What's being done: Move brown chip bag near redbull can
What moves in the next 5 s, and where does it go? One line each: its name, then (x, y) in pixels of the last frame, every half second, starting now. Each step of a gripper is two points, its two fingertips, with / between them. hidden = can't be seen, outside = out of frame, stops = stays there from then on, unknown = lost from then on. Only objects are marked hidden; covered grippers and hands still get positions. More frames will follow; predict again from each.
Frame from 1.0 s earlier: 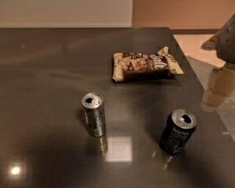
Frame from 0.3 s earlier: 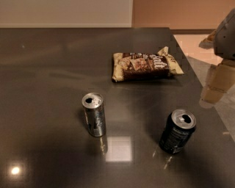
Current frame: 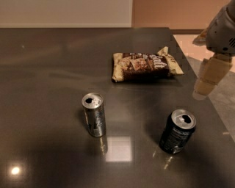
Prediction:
brown chip bag: (146, 66) (146, 66) (146, 66) (146, 66) (146, 66) (146, 66) (145, 66) (140, 67) (135, 73) (131, 80) (127, 87)
robot gripper: (198, 97)/(194, 42) (186, 86)/(182, 39) (174, 80)/(172, 40) (169, 79)/(167, 42) (166, 78)/(164, 45) (164, 75)/(161, 49) (161, 69)/(160, 56) (157, 68)/(157, 58) (153, 71)/(153, 61) (149, 78)/(149, 68) (145, 84)/(145, 74)

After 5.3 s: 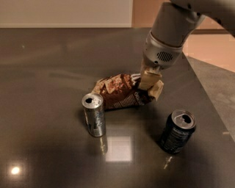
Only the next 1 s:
brown chip bag: (124, 91) (121, 95) (122, 98)
robot gripper: (142, 89)/(142, 78) (140, 96)/(139, 78) (141, 108)/(138, 68)

